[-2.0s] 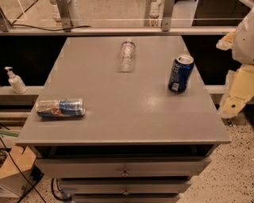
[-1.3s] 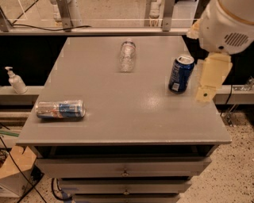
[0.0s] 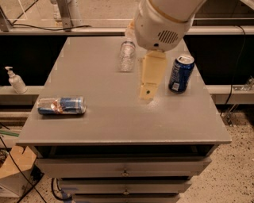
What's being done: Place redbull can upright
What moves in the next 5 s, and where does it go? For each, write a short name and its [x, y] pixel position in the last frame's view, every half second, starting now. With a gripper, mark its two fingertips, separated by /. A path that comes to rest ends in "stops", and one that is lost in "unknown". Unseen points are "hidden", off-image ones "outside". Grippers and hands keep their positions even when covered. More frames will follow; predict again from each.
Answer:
gripper with yellow fingers: [146, 101]/[128, 33] [112, 103]/[95, 38] [97, 104]/[80, 40] [86, 105]/[68, 43] [62, 110]/[48, 55] [55, 115]/[45, 64] [54, 121]/[47, 72] [57, 126]/[51, 80] [57, 126]/[52, 86] [54, 122]/[51, 92] [52, 119]/[50, 98]

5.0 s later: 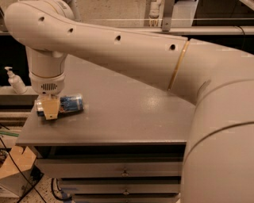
blue and silver Red Bull can: [59, 105] [57, 96] [59, 85] [63, 76] [62, 80] [69, 81] [75, 82] [80, 81] [85, 80] [89, 83] [94, 85]
gripper with yellow fingers: [52, 119]/[50, 98] [48, 109]/[46, 88] [47, 97]/[47, 74] [50, 87]/[50, 62] [49, 90]/[50, 65] [55, 90]/[59, 65] [60, 88]/[67, 63] [66, 85]/[75, 62] [71, 82]/[83, 62] [74, 82]/[89, 63] [77, 82]/[96, 64]

